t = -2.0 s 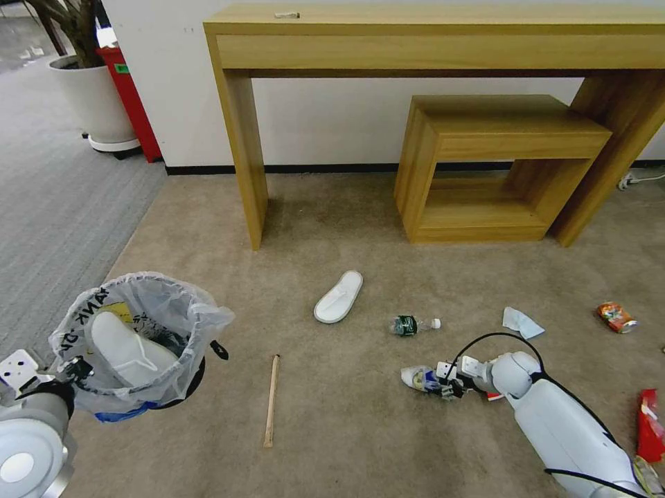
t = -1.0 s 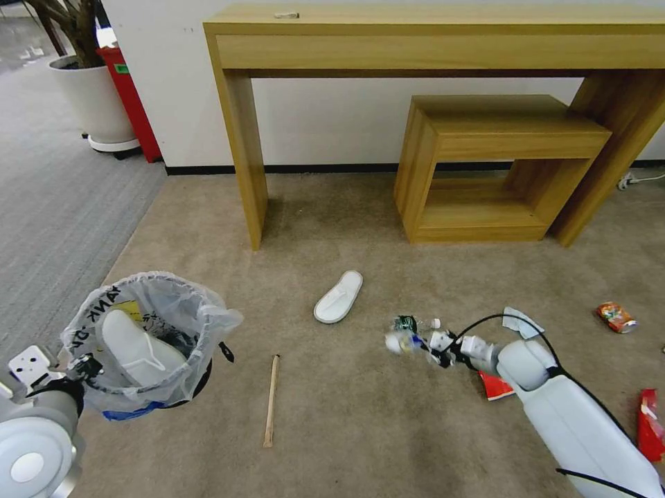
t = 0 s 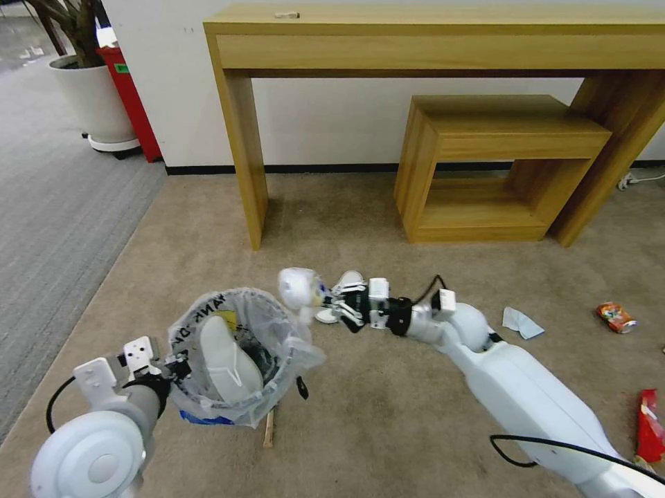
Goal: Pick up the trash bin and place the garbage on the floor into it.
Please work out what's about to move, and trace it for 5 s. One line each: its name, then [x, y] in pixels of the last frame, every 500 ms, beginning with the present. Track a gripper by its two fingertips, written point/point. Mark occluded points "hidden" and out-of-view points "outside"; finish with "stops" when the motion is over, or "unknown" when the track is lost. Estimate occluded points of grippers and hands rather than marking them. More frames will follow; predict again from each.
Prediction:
trash bin with plastic liner: [239, 356] [257, 360] [259, 358] [254, 355] [238, 351] [203, 341] [168, 332] [155, 333] stops
crumpled white and blue packaging: [303, 290] [258, 297] [254, 320] [251, 345] [243, 365] [214, 355] [184, 344] [171, 345] stops
wooden stick: [272, 400] [272, 400] [272, 400] [272, 400] [272, 400] [272, 400] [272, 400] [272, 400] [281, 400] [313, 400] [319, 400]
white slipper: [339, 298] [339, 298] [339, 298] [339, 298] [339, 298] [339, 298] [339, 298] [339, 298] [344, 298] [371, 298] [376, 298]
plastic bottle with green label: hidden hidden hidden hidden hidden hidden [414, 326] [414, 326] [421, 326] [449, 326] [455, 326]
robot's left gripper: [183, 353]/[183, 353] [206, 355]/[206, 355] [208, 352]/[208, 352] [205, 351]/[206, 351] [190, 347]/[190, 347] [153, 339]/[154, 339] [117, 340]/[117, 340] [99, 343]/[100, 343] [101, 344]/[102, 344] [99, 346]/[99, 346] [95, 345]/[95, 345]
robot's right gripper: [306, 294]/[306, 294] [257, 300]/[257, 300] [266, 334]/[266, 335] [271, 309]/[268, 342] [304, 293]/[299, 348] [405, 232]/[369, 254] [517, 242]/[469, 243] [534, 269]/[486, 258] [533, 270]/[486, 260] [526, 269]/[479, 259] [496, 280]/[451, 274]

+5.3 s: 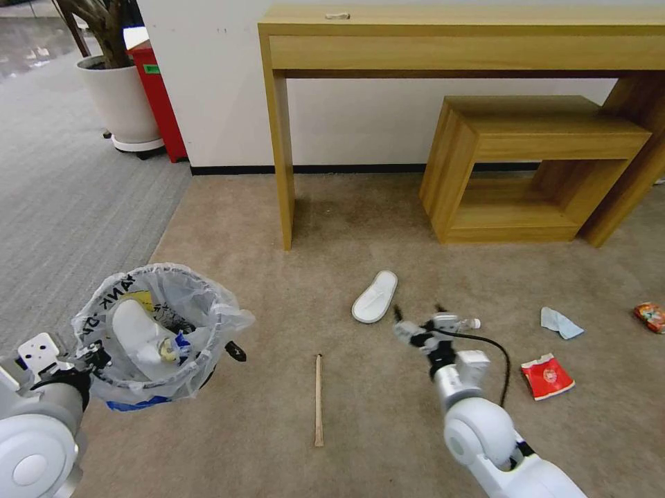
trash bin with plastic liner: [155, 335] [152, 339] [153, 342] [155, 343] [152, 345] [154, 346] [156, 347] [156, 347] [163, 347] [190, 359] [218, 362]
crumpled white and blue packaging: [173, 348] [179, 357] [181, 360] [183, 360] [180, 362] [182, 363] [184, 363] [184, 363] [191, 363] [213, 376] [246, 381]
wooden stick: [318, 400] [318, 400] [318, 400] [318, 400] [318, 400] [318, 400] [318, 400] [325, 401] [315, 350] [289, 275] [247, 283]
robot's left gripper: [99, 344]/[100, 344] [95, 349]/[95, 349] [96, 351]/[96, 351] [100, 352]/[100, 351] [96, 354]/[96, 354] [99, 355]/[99, 355] [99, 355]/[100, 355] [100, 355]/[100, 355] [99, 353]/[99, 353] [141, 364]/[142, 364] [176, 362]/[176, 362]
robot's right gripper: [436, 307]/[394, 308] [370, 348]/[332, 348] [351, 358]/[314, 357] [332, 380]/[297, 381] [332, 381]/[298, 382] [333, 384]/[300, 385] [328, 387]/[312, 388] [324, 390]/[324, 390] [319, 363]/[319, 363] [284, 258]/[284, 259] [243, 270]/[243, 270]

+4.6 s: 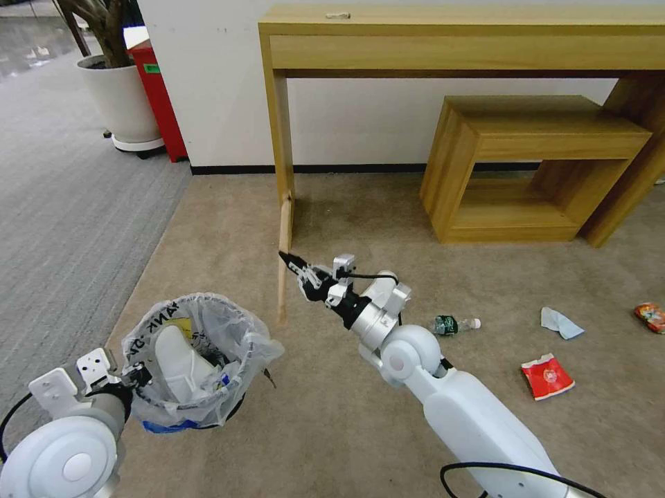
trash bin with plastic liner: [196, 362] [223, 362] [222, 362] [204, 353] [192, 348] [179, 343] [170, 341] [173, 344] [175, 345] [171, 347] [167, 348]
crumpled white and blue packaging: [218, 380] [253, 381] [253, 382] hidden hidden hidden hidden hidden hidden hidden hidden
wooden stick: [284, 259] [238, 288] [246, 324] [228, 358] [219, 369] [209, 364] [204, 361] [206, 363] [206, 364] [202, 365] [199, 367]
white slipper: [375, 298] [375, 298] [375, 298] [375, 298] [375, 298] [375, 298] [375, 298] [377, 317] [381, 353] [382, 358] [382, 362]
plastic bottle with green label: [454, 326] [454, 326] [454, 326] [454, 326] [454, 326] [454, 326] [454, 326] [461, 349] [475, 391] [476, 397] [478, 402]
robot's left gripper: [142, 366]/[143, 366] [177, 364]/[177, 363] [175, 364]/[175, 364] [150, 356]/[150, 356] [141, 355]/[142, 355] [121, 350]/[121, 350] [116, 349]/[116, 349] [118, 352]/[118, 352] [119, 354]/[119, 353] [109, 356]/[109, 356] [107, 357]/[107, 356]
robot's right gripper: [280, 251]/[280, 251] [237, 284]/[237, 284] [244, 289]/[237, 297] [296, 254]/[273, 271] [460, 223]/[420, 225] [515, 271]/[471, 266] [521, 278]/[477, 271] [519, 277]/[476, 270] [518, 274]/[475, 268] stops

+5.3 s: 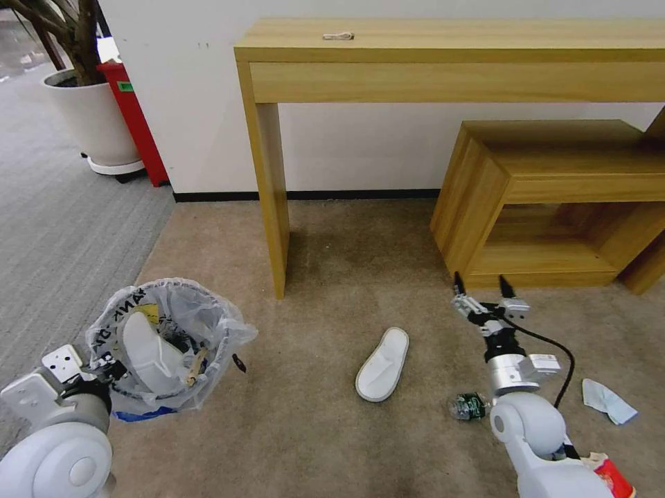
trash bin with plastic liner: [165, 349] [167, 351] [170, 354] [172, 356] [174, 357] [172, 357] [174, 356] [178, 357] [199, 368] [224, 373] [236, 373]
wooden stick: [196, 367] [199, 370] [201, 372] [203, 375] [205, 376] [203, 375] [205, 375] [209, 376] [228, 386] [251, 393] [266, 394]
white slipper: [382, 365] [382, 365] [382, 365] [382, 365] [382, 365] [383, 365] [385, 365] [382, 345] [330, 274] [275, 264] [246, 297]
robot's left gripper: [108, 356]/[108, 356] [112, 357]/[112, 357] [116, 361]/[116, 361] [116, 362]/[116, 362] [119, 363]/[120, 363] [115, 364]/[115, 364] [119, 362]/[119, 362] [120, 362]/[120, 362] [149, 371]/[149, 370] [162, 377]/[163, 377] [189, 373]/[189, 373]
robot's right gripper: [503, 278]/[459, 274] [426, 313]/[390, 307] [400, 333]/[368, 324] [388, 349]/[357, 337] [400, 368]/[369, 351] [392, 369]/[364, 354] [393, 369]/[382, 363] [393, 354]/[393, 354] [332, 274]/[332, 274] [289, 257]/[289, 257] [259, 317]/[259, 317]

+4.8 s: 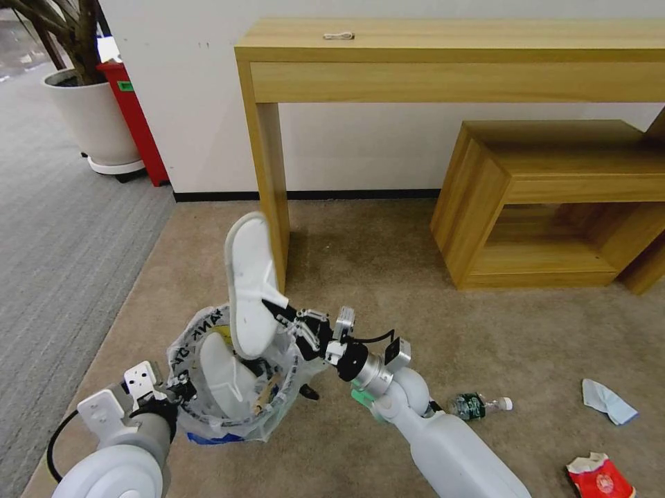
trash bin with plastic liner: [236, 373] [237, 372] [223, 364] [210, 362] stops
wooden stick: [265, 394] [267, 394] [246, 394] [231, 391] [225, 389] stops
white slipper: [253, 286] [236, 312] [228, 353] [212, 351] [206, 351] stops
plastic bottle with green label: [479, 406] [479, 406] [479, 406] [479, 406] [479, 406] [467, 398] [429, 381] [380, 368] [336, 364] [328, 365] [328, 406]
robot's left gripper: [182, 375]/[182, 375] [188, 372]/[188, 372] [171, 368]/[171, 368] [149, 366]/[149, 366] stops
robot's right gripper: [267, 297]/[267, 297] [260, 321]/[256, 329] [296, 281]/[278, 307] [454, 244]/[412, 246] [497, 244]/[453, 250] [501, 252]/[457, 257] [513, 251]/[467, 253] [515, 251]/[469, 252] [515, 251]/[469, 252] [515, 255]/[469, 256] [512, 258]/[466, 259]

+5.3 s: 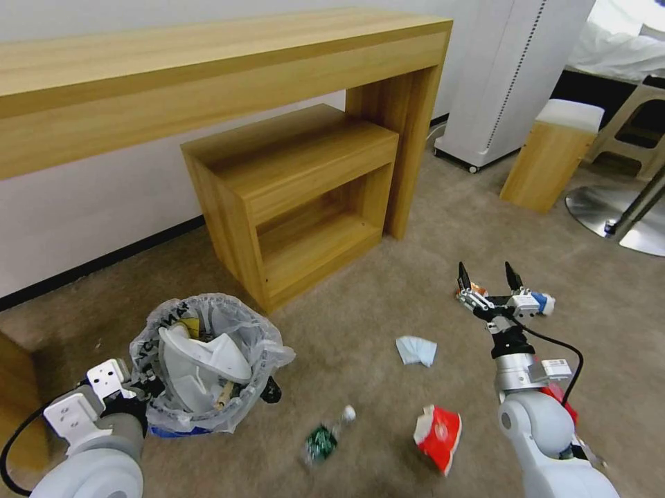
plastic bottle with green label: [327, 437] [327, 441] [327, 445] [326, 449] [326, 449] [326, 449] [326, 449] [326, 449] [326, 449] [330, 452] [336, 455]
robot's right gripper: [507, 264]/[461, 265] [485, 304]/[441, 302] [415, 389]/[374, 379] [380, 435]/[338, 426] [380, 430]/[340, 419] [372, 422]/[336, 405] [370, 428]/[336, 408] [364, 433]/[330, 414] [354, 444]/[319, 427] [347, 442]/[329, 433] [340, 434]/[335, 431]

